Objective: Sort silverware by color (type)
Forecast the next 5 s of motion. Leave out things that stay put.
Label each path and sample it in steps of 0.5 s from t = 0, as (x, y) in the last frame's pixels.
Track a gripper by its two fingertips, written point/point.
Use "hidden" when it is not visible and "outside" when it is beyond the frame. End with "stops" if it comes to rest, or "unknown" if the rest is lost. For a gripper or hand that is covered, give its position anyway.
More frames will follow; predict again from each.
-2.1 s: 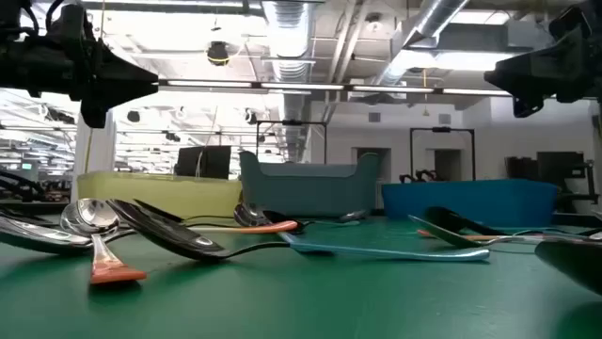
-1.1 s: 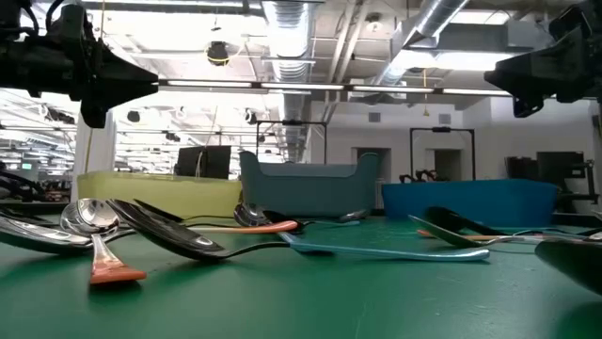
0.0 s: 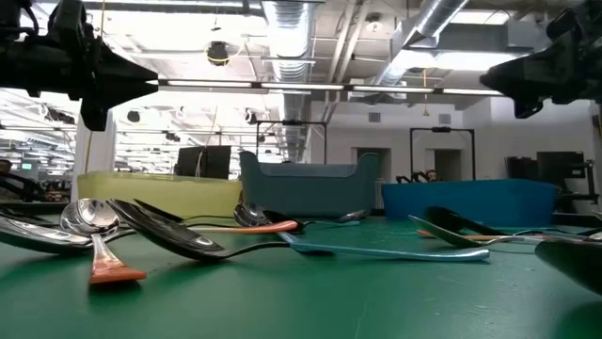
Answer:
robot's left gripper: (157, 88)/(157, 79) (157, 88)/(157, 79) (156, 64)/(155, 51) (145, 40)/(143, 28) (137, 12)/outside outside outside outside outside outside outside
robot's right gripper: (487, 76)/(479, 85) (481, 63)/(475, 76) (484, 36)/(478, 55) (490, 12)/(482, 32) outside outside outside/(430, 9) (446, 61)/(448, 76) (507, 155)/(520, 158) (563, 215)/(580, 210) (554, 241)/(566, 232)

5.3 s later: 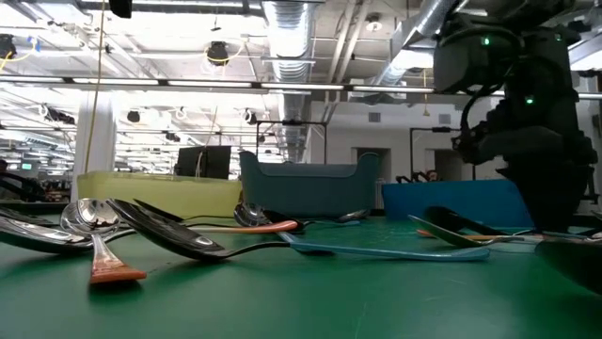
dark spoon with blue handle: (549, 231) (548, 227) (547, 224) (532, 203) (501, 172) (459, 143) (439, 123) (449, 132) (474, 156) (484, 175) hidden
robot's left gripper: outside outside outside outside (184, 1)/outside (186, 1)/outside (186, 2)/outside (186, 2)/outside (185, 7)/outside stops
robot's right gripper: (561, 257)/(575, 250) (569, 251)/(570, 250) (556, 233)/(557, 233) (538, 212)/(539, 212) (487, 177)/(488, 178) (439, 143)/(440, 144) (424, 122)/(425, 123) (443, 138)/(444, 138) (469, 160)/(469, 160) (475, 184)/(476, 184) (478, 192)/(481, 191)

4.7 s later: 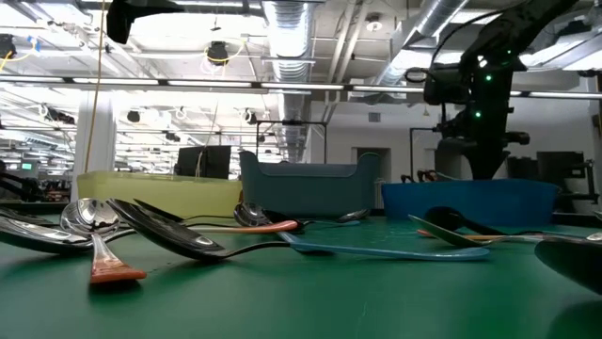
robot's left gripper: (185, 8)/outside (185, 8)/outside (184, 12)/outside (184, 14)/outside (184, 14)/outside (184, 14)/outside (184, 15)/outside (190, 23)/(195, 1) (194, 28)/(200, 5) stops
robot's right gripper: (479, 190)/(480, 190) (477, 192)/(482, 191) (444, 171)/(449, 171) (400, 120)/(402, 124) (457, 90)/(454, 109) (534, 109)/(522, 132) (567, 114)/(543, 140) outside/(578, 127) outside/(586, 166) outside/(579, 180) outside/(575, 214)

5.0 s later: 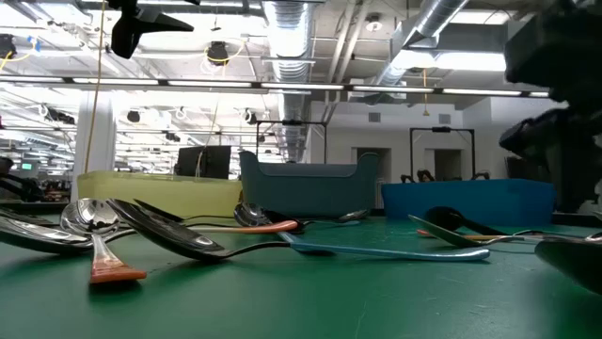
silver spoon with orange handle: hidden hidden hidden (555, 188) (398, 122) (290, 43) (283, 31) (216, 57) (191, 85) (177, 114) (193, 128)
robot's left gripper: (194, 28)/(200, 5) (194, 28)/(200, 5) (194, 28)/(200, 6) (193, 30)/(200, 7) (194, 27)/(200, 5) (213, 19)/outside (230, 10)/outside outside outside outside outside
robot's right gripper: outside/(575, 214) outside outside (468, 188)/(467, 188) (305, 73)/(305, 73) (295, 29)/(295, 30) (291, 21)/(291, 22) (228, 27)/(229, 27) (204, 78)/(205, 78) (195, 79)/(195, 79) (183, 81)/(183, 81)

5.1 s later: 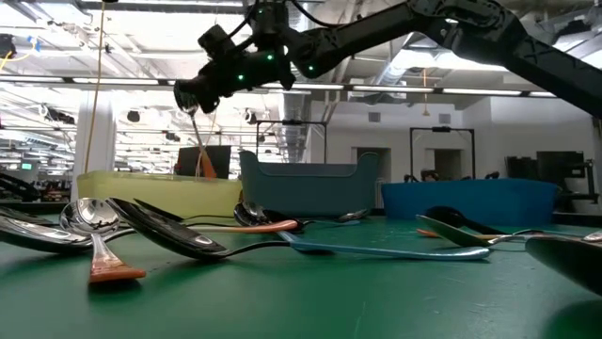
silver spoon with orange handle: (196, 131) (200, 175) hidden hidden hidden hidden hidden hidden hidden hidden hidden
robot's right gripper: (182, 87)/(182, 87) (166, 118)/(166, 118) (171, 119)/(171, 118) (169, 122)/(171, 119) (170, 122)/(175, 117) (244, 21)/(251, 19) outside outside outside (302, 4)/(306, 16) (325, 33)/(328, 41)

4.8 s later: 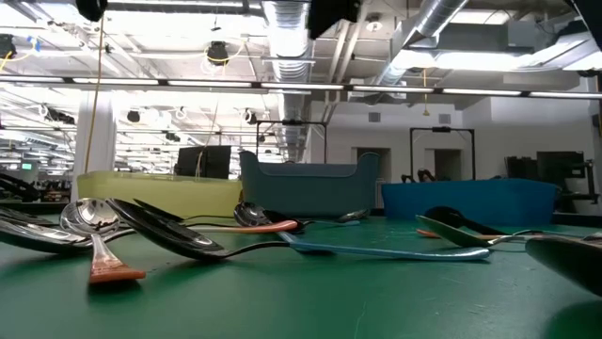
robot's left gripper: outside outside (168, 12)/outside (171, 13)/outside (174, 23)/(180, 1) (181, 32)/(187, 13) (187, 41)/(194, 24) (187, 39)/(194, 22) (186, 42)/(194, 25) stops
robot's right gripper: (309, 29)/(312, 38) (320, 34)/(320, 42) (299, 43)/(298, 49) (310, 66)/(308, 72) (317, 141)/(313, 144) (324, 169)/(314, 170) (322, 192)/(310, 190) (327, 219)/(315, 215) (316, 216)/(309, 213) (310, 229)/(307, 227) (313, 230)/(313, 230)

